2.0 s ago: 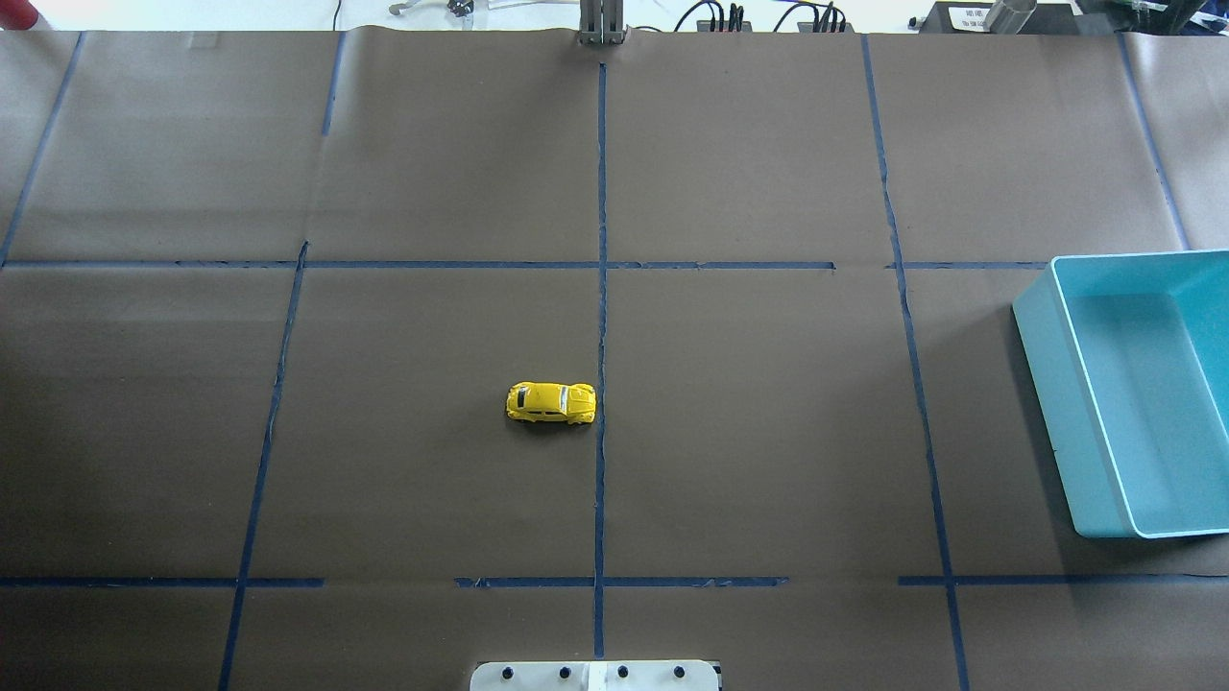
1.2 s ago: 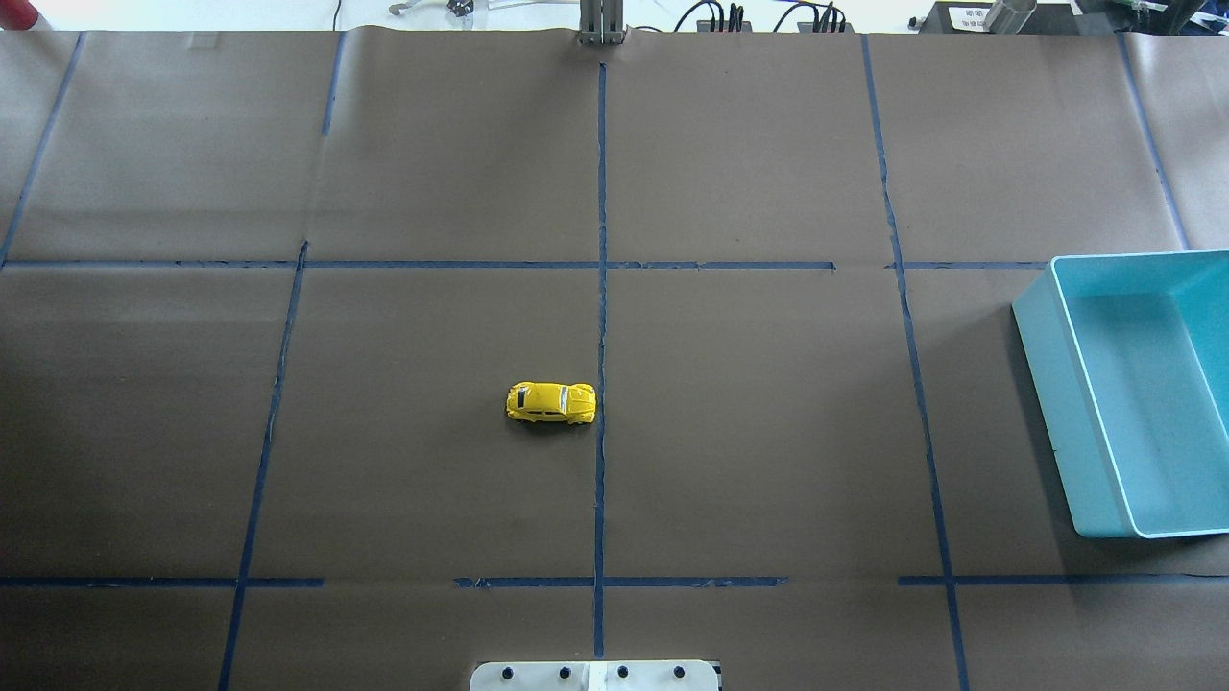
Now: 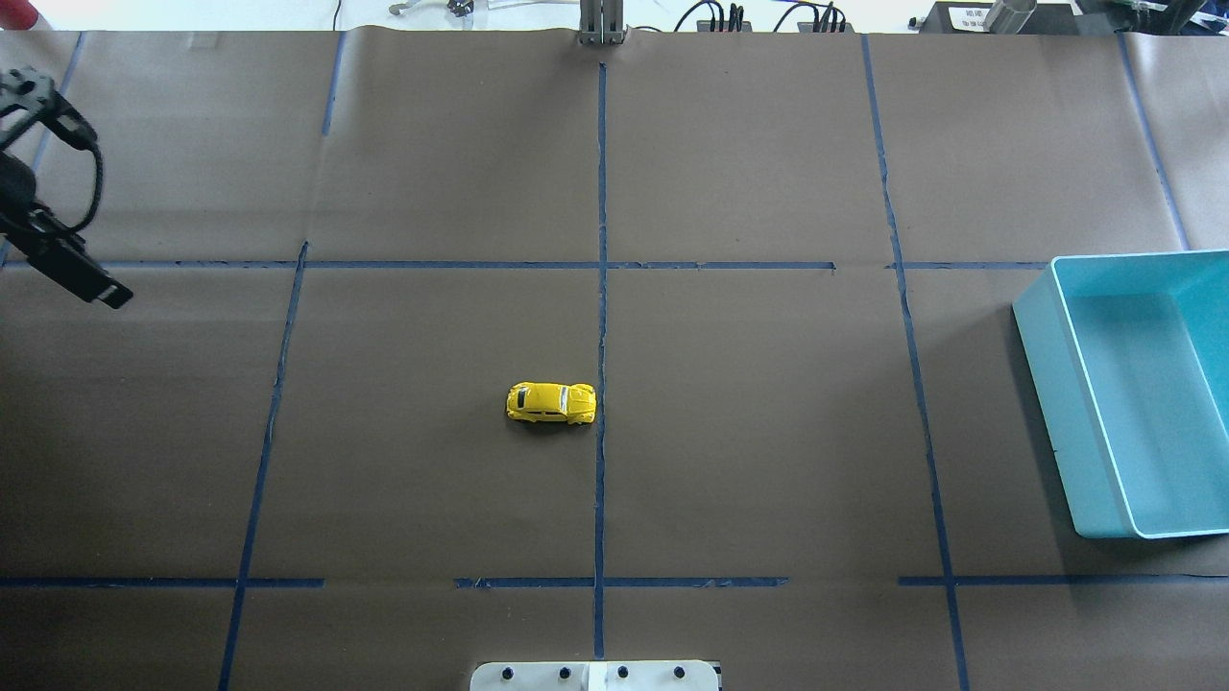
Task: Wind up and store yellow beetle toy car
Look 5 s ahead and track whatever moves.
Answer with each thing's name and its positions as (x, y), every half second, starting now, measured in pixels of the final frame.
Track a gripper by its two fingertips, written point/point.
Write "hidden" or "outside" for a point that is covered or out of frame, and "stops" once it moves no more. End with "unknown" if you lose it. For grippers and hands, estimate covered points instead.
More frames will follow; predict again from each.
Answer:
robot's left gripper: (81, 248)/(125, 297) (295, 293)/(318, 357) (420, 358)/(435, 431) (509, 398)/(520, 480) (541, 357)/(538, 436) (554, 341)/(548, 414) (579, 348)/(571, 420) (582, 367)/(573, 437) (583, 371)/(574, 440) stops

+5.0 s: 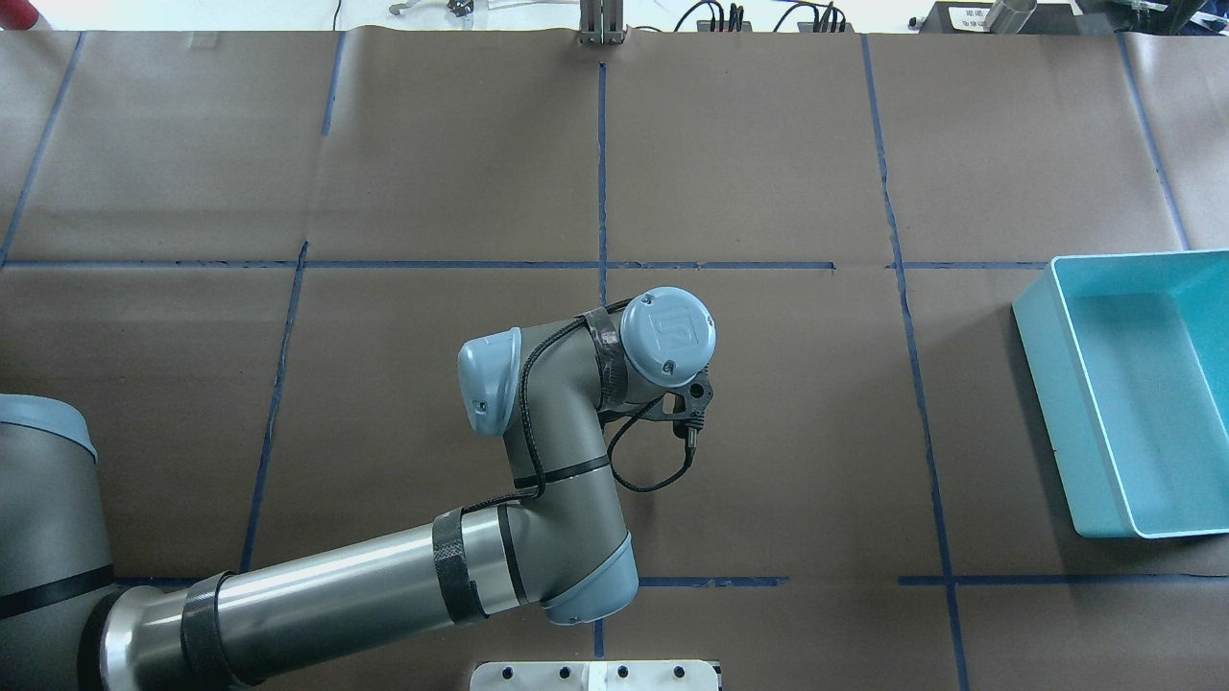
yellow beetle toy car: hidden hidden hidden (592, 363) (597, 366) (604, 371) (612, 376) (608, 379) (599, 381) (589, 383) (574, 386)
robot's left gripper: (580, 379)/(571, 438) (574, 386)/(567, 434) (580, 382)/(574, 420) (603, 351)/(598, 390) (614, 333)/(613, 371) (630, 348)/(629, 387) (633, 359)/(632, 397) (631, 362)/(630, 400) (625, 364)/(623, 402) (614, 367)/(613, 404) (599, 372)/(597, 409)

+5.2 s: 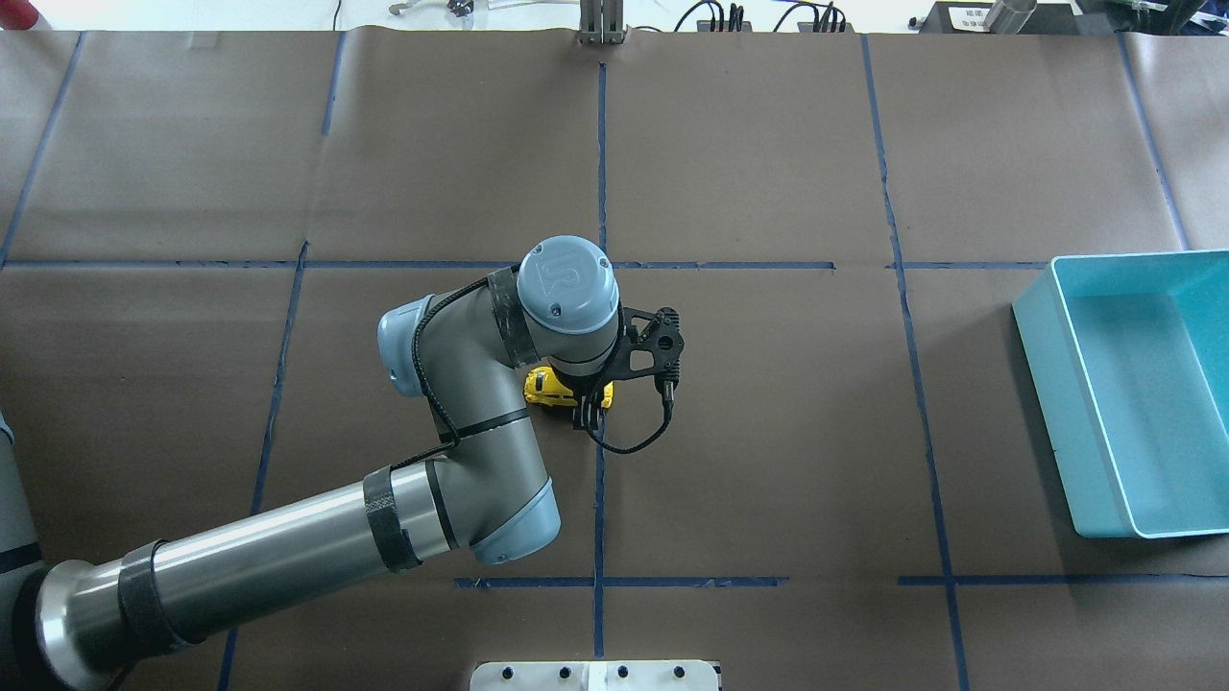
yellow beetle toy car: (568, 388) (559, 390) (558, 391) (618, 394) (756, 402) (866, 406) (892, 407) stops
robot's left gripper: (594, 374)/(592, 410) (584, 377)/(582, 414) (581, 377)/(578, 415) (581, 356)/(577, 421) (578, 350)/(575, 417) (567, 327)/(565, 395) (510, 258)/(513, 328) (413, 165)/(426, 235) (296, 102)/(320, 172) (149, 49)/(190, 117) (23, 85)/(87, 133)

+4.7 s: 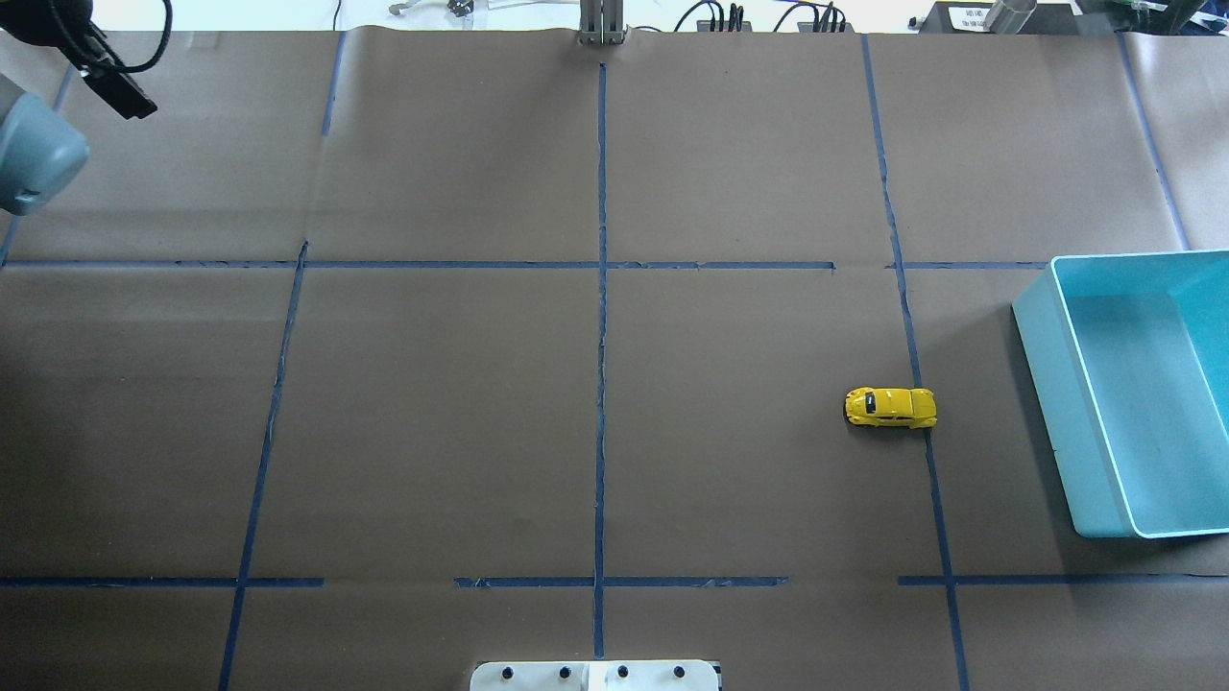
robot's left gripper: (101, 46)/(149, 112) outside/(54, 146) outside outside outside outside outside stops
robot's right gripper: outside outside (1211, 258)/outside (1080, 278)/(1125, 226) (960, 347)/(990, 282) (918, 413)/(922, 340) (898, 424)/(892, 353) (894, 439)/(887, 370) (887, 453)/(879, 385) stops

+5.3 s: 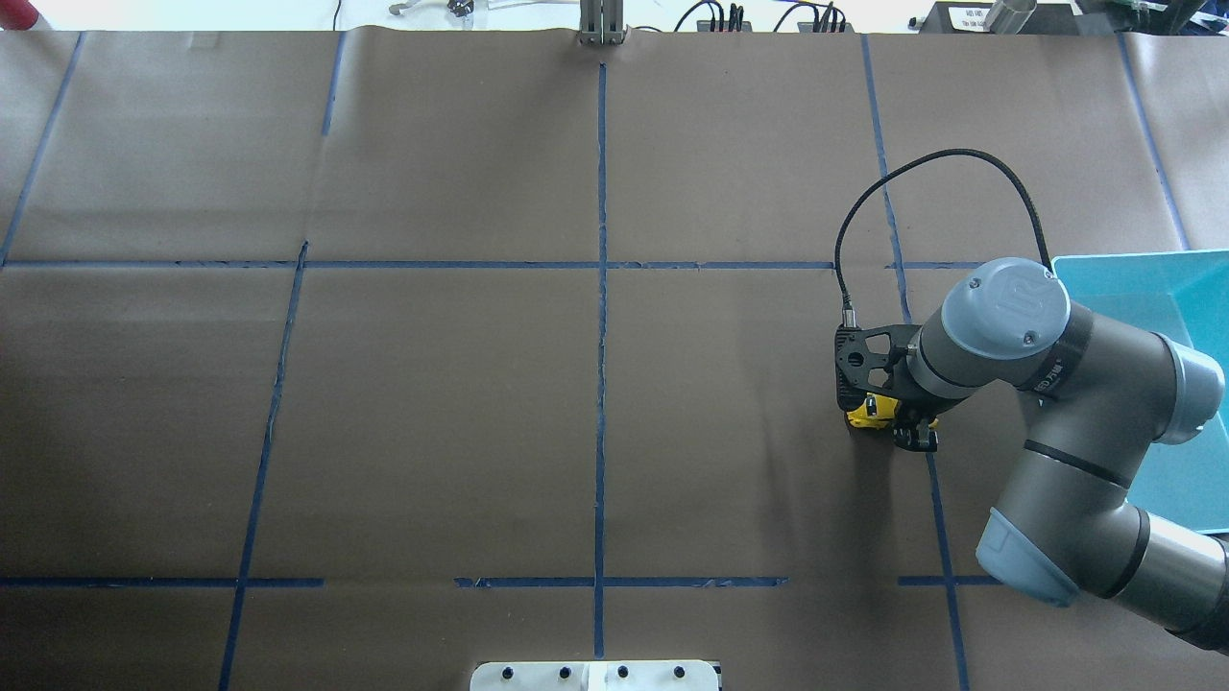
yellow beetle toy car: (893, 409) (929, 401) (1050, 388) (1160, 384) (1168, 390) (1175, 395) (1161, 406) (1152, 408) stops
robot's right gripper: (885, 434)/(881, 392) (904, 421)/(901, 387) (1047, 404)/(1042, 366) (1173, 400)/(1161, 362) (1173, 400)/(1161, 365) (1170, 410)/(1159, 377) (1153, 422)/(1141, 389) (1147, 424)/(1134, 386) (1156, 442)/(1131, 373) (1223, 426)/(1208, 354) outside

